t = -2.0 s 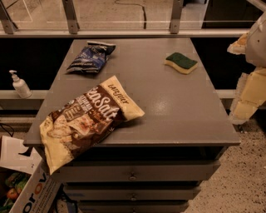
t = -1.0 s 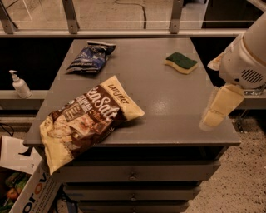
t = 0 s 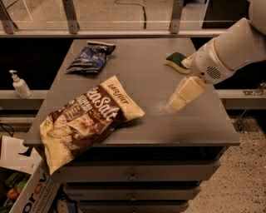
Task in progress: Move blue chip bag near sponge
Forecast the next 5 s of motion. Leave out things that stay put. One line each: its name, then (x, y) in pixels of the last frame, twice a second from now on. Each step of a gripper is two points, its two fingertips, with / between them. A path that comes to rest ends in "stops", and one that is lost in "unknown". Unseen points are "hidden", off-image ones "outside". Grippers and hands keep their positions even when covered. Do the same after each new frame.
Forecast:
brown and yellow chip bag: (86, 122) (86, 122) (86, 122) (86, 122) (86, 122) (86, 122) (79, 122) (71, 124) (68, 126) stops
robot gripper: (169, 110)/(183, 63) (156, 103)/(173, 61) (155, 104)/(173, 62) (145, 107)/(166, 65) (138, 103)/(161, 64) (128, 98)/(152, 60) (114, 91)/(139, 56) (100, 87)/(127, 54) (90, 82)/(118, 51) (84, 80)/(112, 50) (82, 77)/(106, 52)

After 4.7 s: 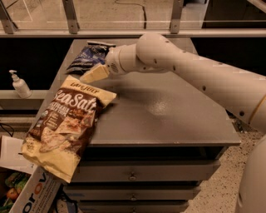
blue chip bag: (91, 58) (90, 57) (90, 57) (91, 58) (96, 59) (98, 62) (103, 67) (110, 73) (123, 76) (135, 77) (148, 77)
robot gripper: (82, 79)/(110, 50) (83, 76)/(104, 53) (84, 72)/(97, 57) (91, 66)/(95, 61) (96, 64)/(99, 61) (98, 66)/(101, 62) (105, 70)/(108, 65) (115, 75)/(118, 70) (127, 78)/(131, 72) (140, 79)/(144, 73) (153, 79)/(157, 74)

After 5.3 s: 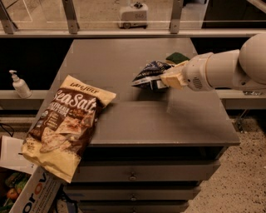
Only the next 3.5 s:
blue chip bag: (156, 76) (165, 75) (171, 75) (174, 75) (177, 76) (175, 78) (173, 79) (173, 79)
robot gripper: (161, 78)/(165, 72) (170, 77)/(173, 71) (175, 77)/(179, 72) (178, 78)/(182, 72) (182, 79)/(186, 73) (174, 89)/(188, 68) (167, 98)/(190, 63) (171, 105)/(197, 64)

